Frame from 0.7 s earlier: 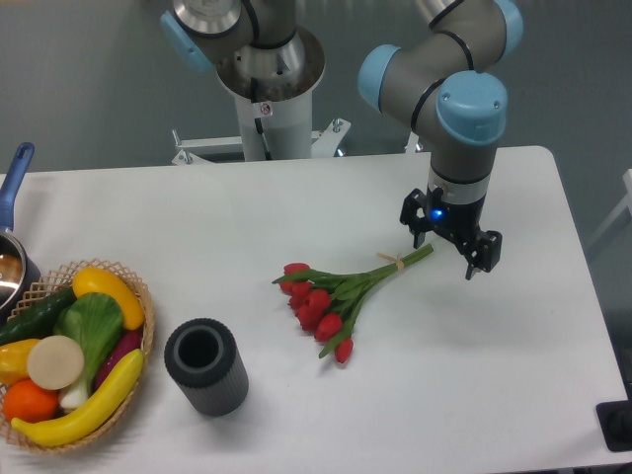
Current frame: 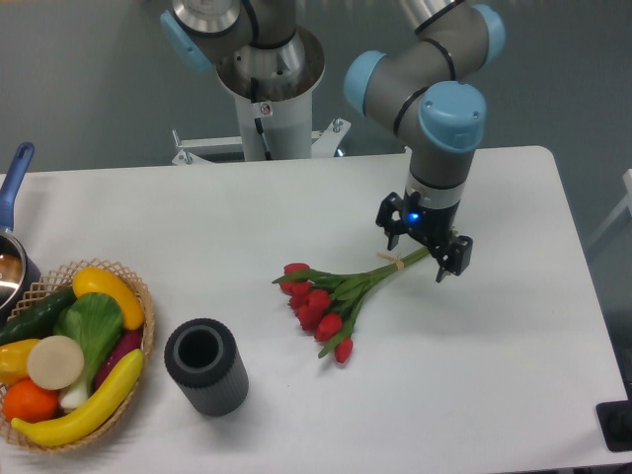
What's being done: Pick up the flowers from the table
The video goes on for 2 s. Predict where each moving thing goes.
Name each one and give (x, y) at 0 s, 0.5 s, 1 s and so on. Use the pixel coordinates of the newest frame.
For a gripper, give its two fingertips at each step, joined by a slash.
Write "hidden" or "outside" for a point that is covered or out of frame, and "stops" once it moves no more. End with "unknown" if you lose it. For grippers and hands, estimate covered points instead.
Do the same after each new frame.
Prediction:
gripper: (439, 278)/(394, 248) (397, 287)/(358, 255) (378, 290)/(342, 257) (365, 293)/(350, 280) (361, 287)/(360, 287)

